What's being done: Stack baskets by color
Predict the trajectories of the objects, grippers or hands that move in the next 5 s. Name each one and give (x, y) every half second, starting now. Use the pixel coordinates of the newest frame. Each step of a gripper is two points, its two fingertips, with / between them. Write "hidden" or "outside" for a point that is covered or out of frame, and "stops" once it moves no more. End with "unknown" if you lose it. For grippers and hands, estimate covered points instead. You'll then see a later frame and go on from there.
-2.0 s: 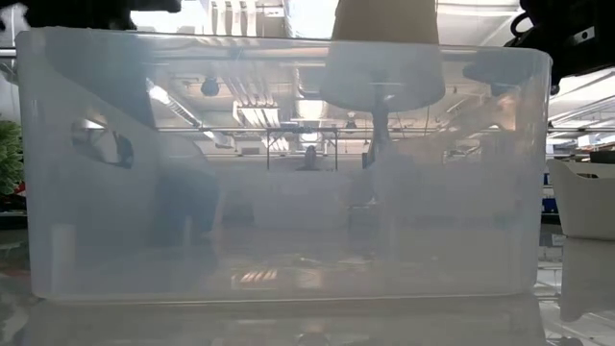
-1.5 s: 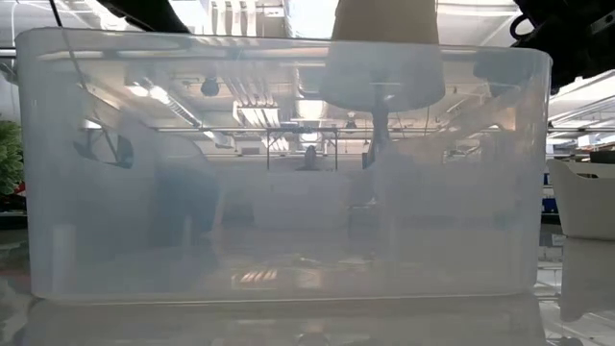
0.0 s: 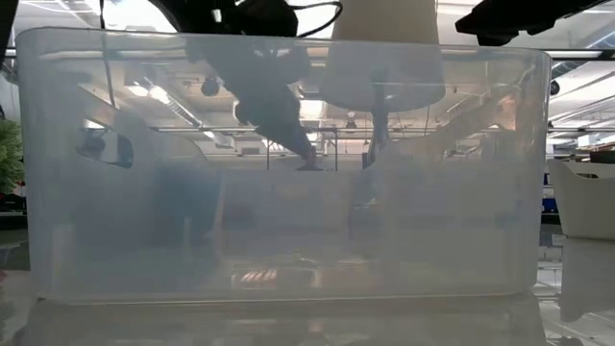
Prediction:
white plastic basket: (301, 199) (301, 199) (301, 199) (281, 167) (251, 137) (195, 125) (168, 140) (160, 164) (157, 184) (157, 191) (157, 191)
robot's left gripper: (309, 150)/(307, 153) (323, 171)/(323, 175) (323, 176)/(323, 177) (321, 160)/(321, 160) (265, 104)/(265, 104) (186, 98)/(186, 98) (161, 108)/(161, 108) (156, 126)/(156, 126) (159, 135)/(158, 135) (168, 126)/(163, 129) (187, 112)/(185, 113)

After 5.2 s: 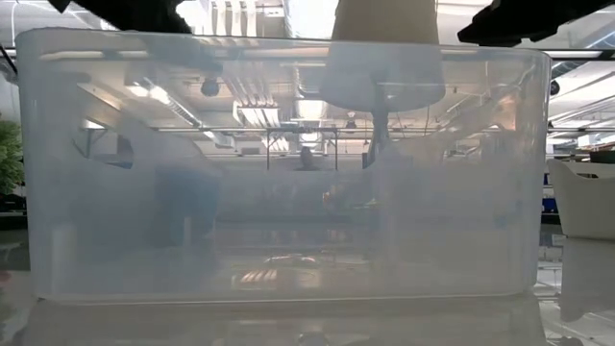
translucent bin with handle holes: (284, 168) (284, 168) (284, 168) (284, 168) (284, 168) (284, 168) (269, 167) (288, 107) (388, 43) (398, 73) (407, 104)
robot's left gripper: (219, 68)/(219, 67) (245, 43)/(245, 41) (251, 62)/(250, 60) (251, 60)/(250, 59) (250, 60)/(250, 58) (249, 54)/(248, 52) (249, 54)/(248, 52) (249, 54)/(248, 52) (242, 41)/(239, 38) (237, 9)/(233, 4) outside
robot's right gripper: (459, 35)/(459, 35) (456, 90)/(456, 90) (450, 76)/(449, 77) (431, 30)/(416, 44) outside outside/(363, 21) (354, 86)/(347, 94) (407, 24)/(407, 24) outside (464, 33)/(464, 33) (456, 85)/(456, 85)

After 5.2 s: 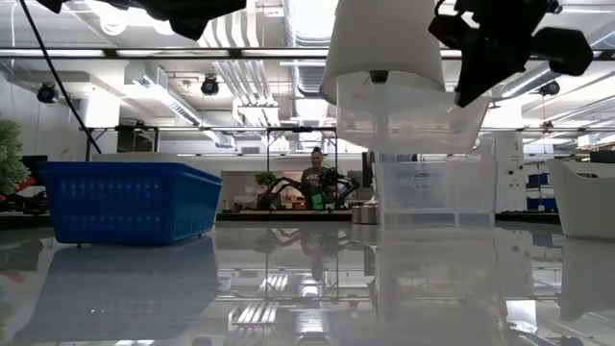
translucent bin with handle holes: (411, 116) (410, 136) stops
robot's left gripper: outside outside (241, 2)/outside (238, 16)/(234, 10) (268, 22)/(265, 17) (277, 22)/(275, 17) (278, 23)/(276, 18) (286, 12)/(284, 7) (310, 24)/(307, 21) (343, 52)/(340, 51) (369, 80)/(363, 86)
robot's right gripper: (455, 99)/(455, 99) (453, 100)/(448, 97) (455, 97)/(444, 91) (459, 60)/(451, 59) (470, 40)/(468, 40) (458, 23)/(458, 23) (474, 1)/(474, 1) outside outside outside outside

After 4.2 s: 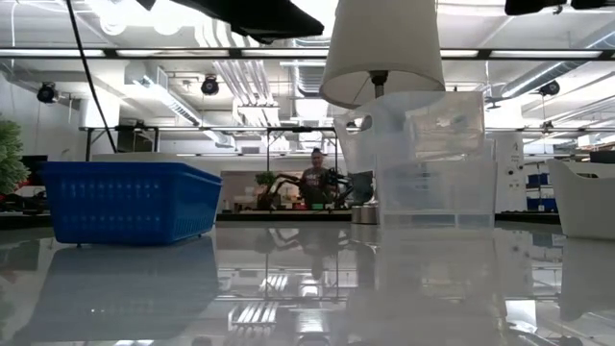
translucent bin with handle holes: (410, 135) (410, 135) (410, 135) (410, 135) (389, 126) (405, 104) (417, 90) (411, 107) (406, 114) (414, 124) (427, 137)
robot's left gripper: (318, 27)/(316, 24) (360, 65)/(357, 65) (361, 95)/(355, 102) (357, 107)/(354, 111) (361, 120)/(360, 121) (389, 52)/(389, 52) (413, 62)/(413, 62) (409, 72)/(409, 72) (405, 82)/(405, 82) (403, 83)/(406, 83) (397, 98)/(402, 97)

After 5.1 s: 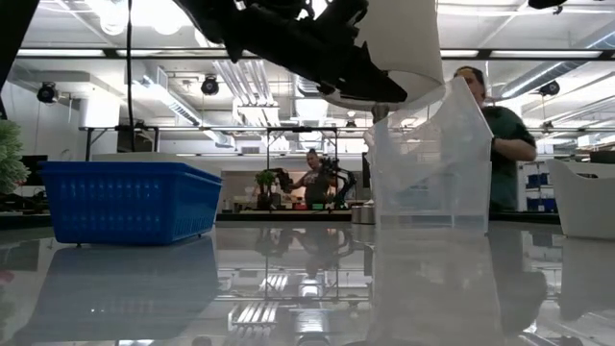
translucent bin with handle holes: (430, 140) (430, 140) (430, 140) (430, 140) (423, 140) (420, 138) (422, 150) (424, 165) stops
robot's left gripper: (395, 97)/(400, 96) (373, 89)/(375, 87) (388, 78)/(393, 74) (402, 105)/(405, 104) (401, 96)/(401, 96) (400, 93)/(400, 93) (401, 94)/(403, 93) (367, 56)/(364, 52) (277, 45)/(271, 34) (176, 58)/(175, 31) outside

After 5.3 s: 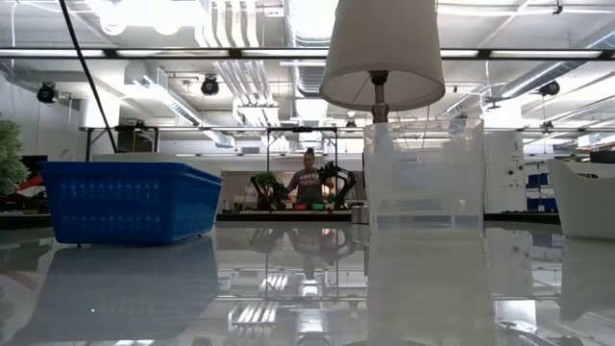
blue perforated basket: hidden hidden hidden hidden hidden (153, 50) (121, 116) (116, 137) (113, 140) (115, 140) (121, 140)
robot's left gripper: outside outside outside outside outside outside (61, 99)/(61, 100) (67, 100)/(72, 100) (62, 38)/(57, 32) (17, 50)/outside (23, 82)/outside

